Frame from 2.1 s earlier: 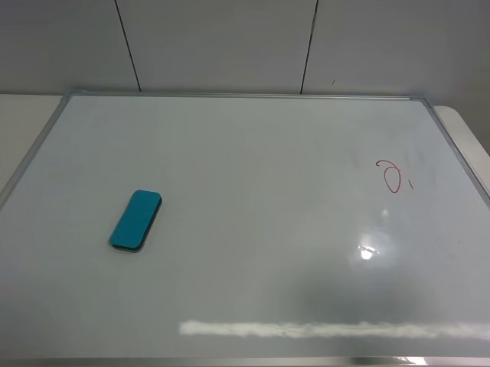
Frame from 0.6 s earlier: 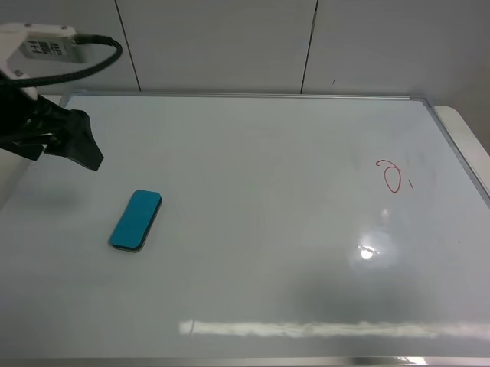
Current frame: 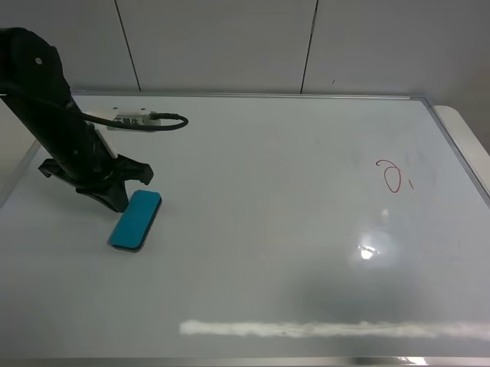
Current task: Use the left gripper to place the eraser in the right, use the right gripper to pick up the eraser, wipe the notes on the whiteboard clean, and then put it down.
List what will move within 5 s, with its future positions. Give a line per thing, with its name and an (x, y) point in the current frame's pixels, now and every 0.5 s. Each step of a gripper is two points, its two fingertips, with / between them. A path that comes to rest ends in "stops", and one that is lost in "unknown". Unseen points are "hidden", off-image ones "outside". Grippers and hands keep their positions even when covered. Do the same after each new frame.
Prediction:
teal whiteboard eraser: (136, 221) (137, 221) (163, 214) (233, 218) (306, 224) (371, 226) stops
left gripper: (120, 212)/(126, 207) (130, 216)/(136, 212) (157, 214)/(162, 209) (224, 219)/(228, 214) (306, 222)/(311, 218) (390, 221)/(394, 216) (386, 176)/(393, 172) (232, 130)/(239, 125) outside outside outside

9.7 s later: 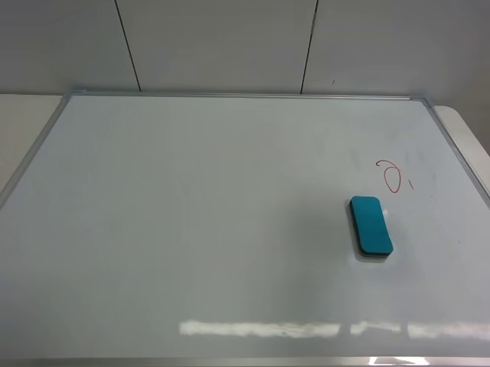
teal whiteboard eraser: (371, 226) (371, 226) (371, 226) (371, 226) (371, 226) (371, 226) (371, 226) (371, 226) (373, 228) (384, 219) (396, 209)
right gripper: outside (374, 192)/(443, 203) (352, 212)/(418, 219) (349, 218)/(413, 225) (343, 222)/(406, 227) (345, 225)/(408, 229) (347, 227)/(410, 231) (346, 229)/(408, 233) (357, 230)/(394, 234) (370, 221)/(401, 226) (383, 210)/(413, 215)

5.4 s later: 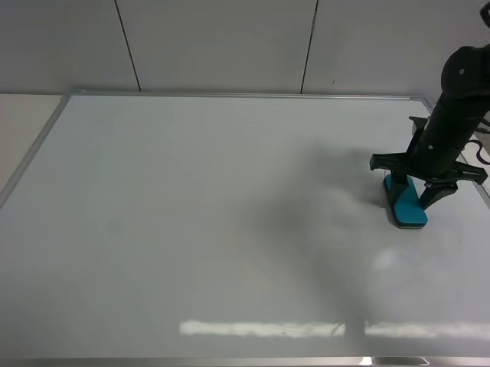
teal whiteboard eraser: (405, 201) (387, 167) (390, 164) (406, 179) (370, 179) (380, 177) (411, 178) (395, 174) (401, 165) (401, 156) (362, 141)
right gripper: (392, 203)/(422, 207) (376, 167)/(403, 171) (379, 167)/(406, 168) (393, 183)/(422, 182) (358, 184)/(386, 182) (367, 181)/(395, 182) (398, 181)/(427, 184) (383, 176)/(411, 179) (389, 167)/(417, 171) (389, 160)/(419, 161) (350, 147)/(380, 145)

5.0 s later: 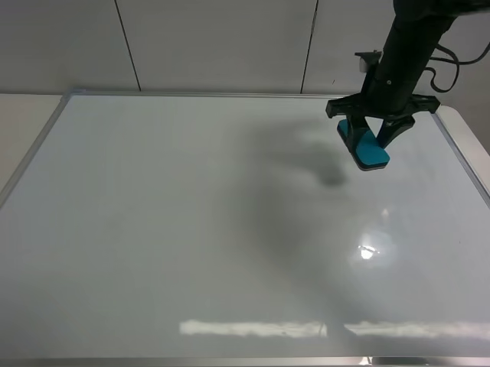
teal whiteboard eraser: (363, 144) (354, 115) (379, 200) (392, 261) (410, 267) (411, 273) stops
right gripper: (351, 149)/(381, 147) (340, 123)/(374, 123) (363, 205)/(399, 209) (376, 264)/(413, 269) (392, 269)/(432, 274) (388, 270)/(436, 275) (384, 229)/(450, 246) (469, 166)/(488, 185) outside outside outside

